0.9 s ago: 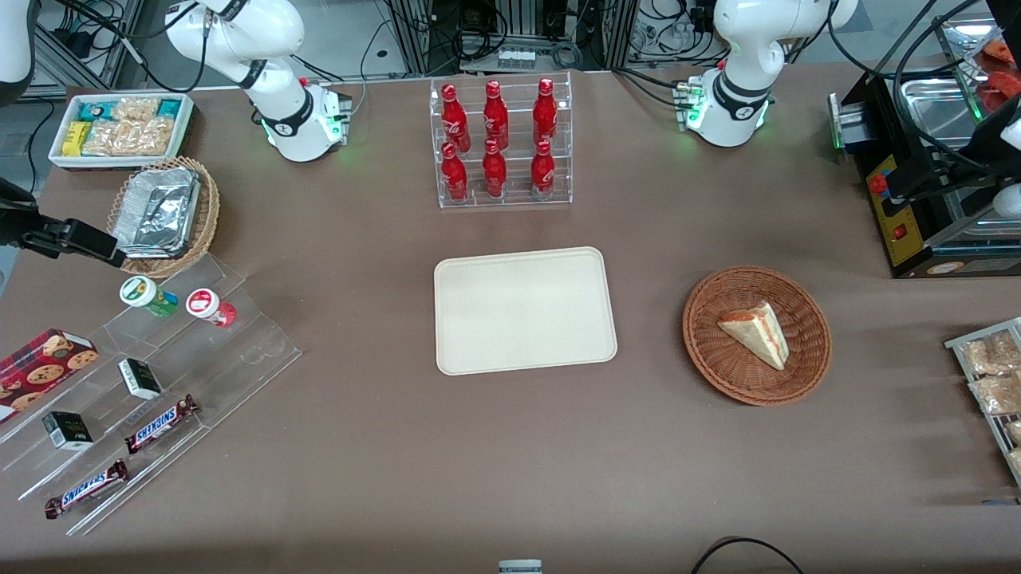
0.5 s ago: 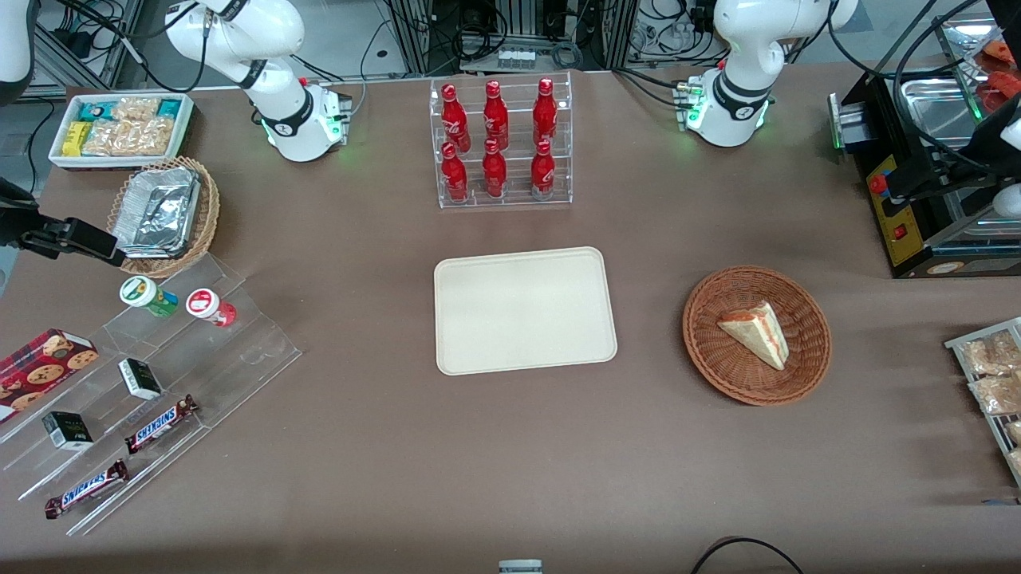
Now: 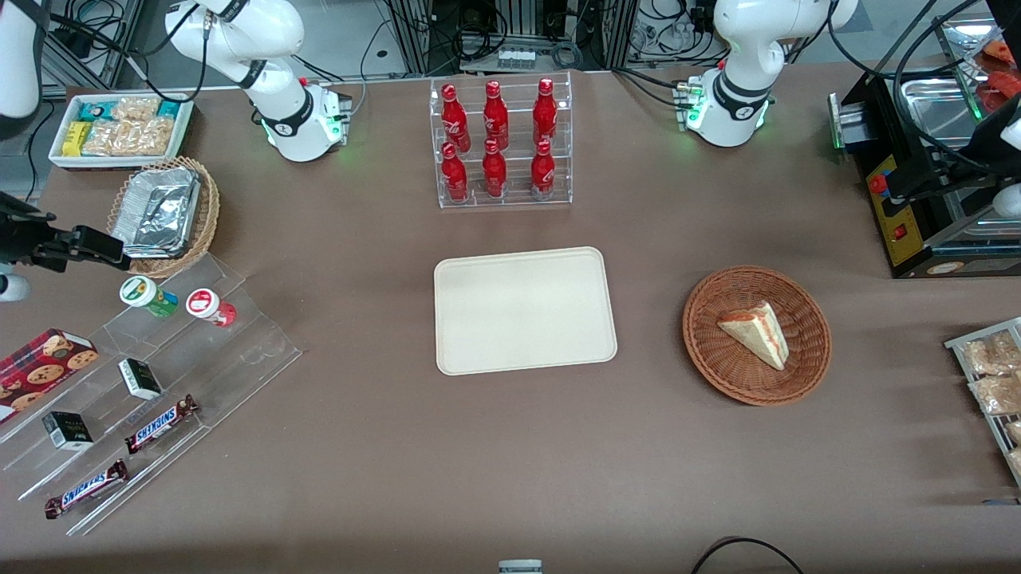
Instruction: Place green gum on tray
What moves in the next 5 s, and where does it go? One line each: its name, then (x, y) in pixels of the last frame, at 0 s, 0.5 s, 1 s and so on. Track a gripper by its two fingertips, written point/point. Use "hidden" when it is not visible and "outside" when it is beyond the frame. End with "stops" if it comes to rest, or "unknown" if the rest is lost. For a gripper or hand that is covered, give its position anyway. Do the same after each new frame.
green gum bottle with white lid: (148, 295) (148, 295) (148, 295) (148, 295) (148, 295) (148, 295) (148, 295) (147, 295) (141, 295) (132, 290) (197, 287)
gripper: (68, 267)/(126, 265) (65, 291)/(120, 278) (82, 304)/(135, 284) (98, 307)/(149, 286) (104, 306)/(153, 285) (112, 303)/(159, 282) (117, 302)/(163, 282) (130, 301)/(158, 288) (125, 301)/(154, 288) (98, 295)/(131, 278) (170, 290)/(204, 276)

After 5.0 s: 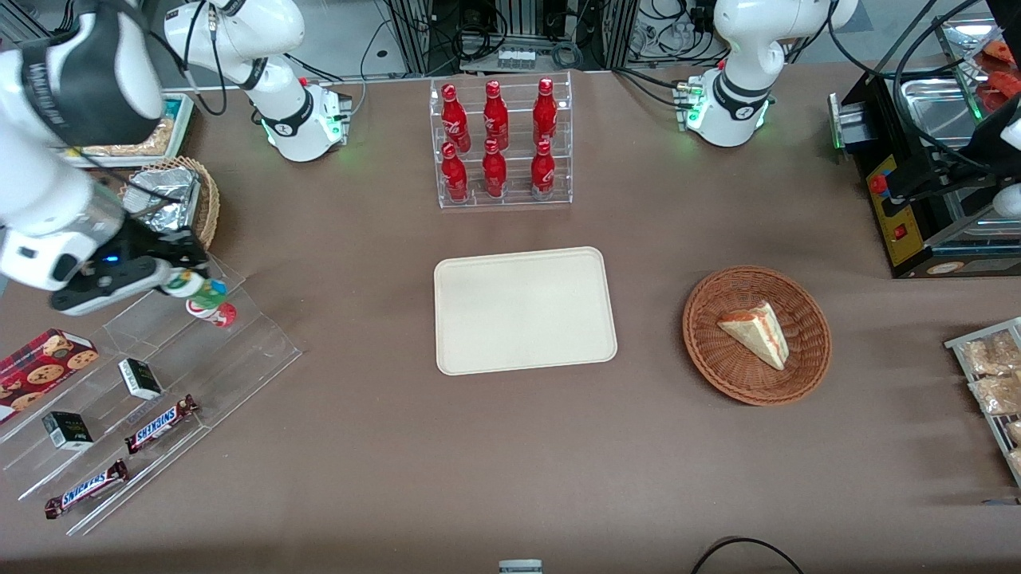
green gum bottle with white lid: (196, 287) (290, 283) hidden hidden hidden hidden hidden hidden hidden hidden (522, 300)
gripper: (169, 290)/(203, 276) (267, 279)/(301, 270) (373, 283)/(407, 280) (460, 288)/(490, 289) (497, 294)/(525, 295) (504, 298)/(531, 298) (510, 297)/(536, 297) (511, 298)/(537, 298) (504, 302)/(547, 303) (435, 296)/(485, 301) (298, 273)/(354, 278)

